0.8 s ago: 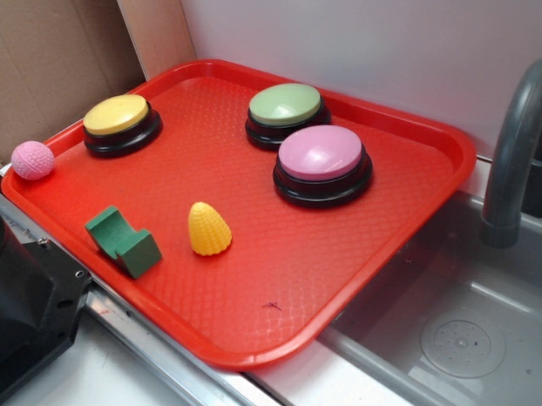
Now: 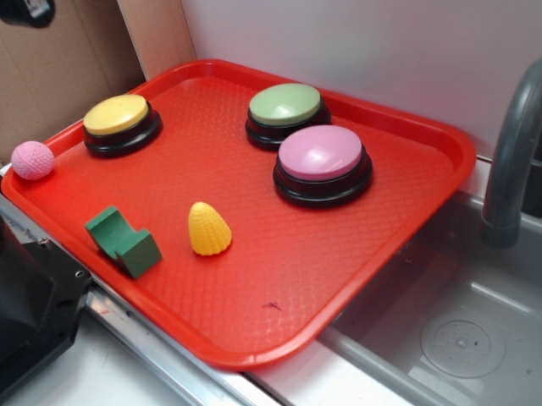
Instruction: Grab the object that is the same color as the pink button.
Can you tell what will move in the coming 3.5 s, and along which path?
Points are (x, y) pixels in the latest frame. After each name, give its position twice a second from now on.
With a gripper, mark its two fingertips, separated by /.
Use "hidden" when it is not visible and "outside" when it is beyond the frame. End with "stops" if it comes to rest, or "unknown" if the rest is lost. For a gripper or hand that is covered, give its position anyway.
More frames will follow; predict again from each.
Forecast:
pink golf ball: (33, 161) (33, 161) (33, 161) (33, 161) (32, 162) (31, 165) (25, 149) (18, 128)
robot's right gripper: outside/(35, 23) outside/(23, 75) outside/(41, 102) outside/(19, 120) outside/(36, 128) (12, 174)/(62, 147) (12, 172)/(51, 152) (5, 139)/(43, 121)

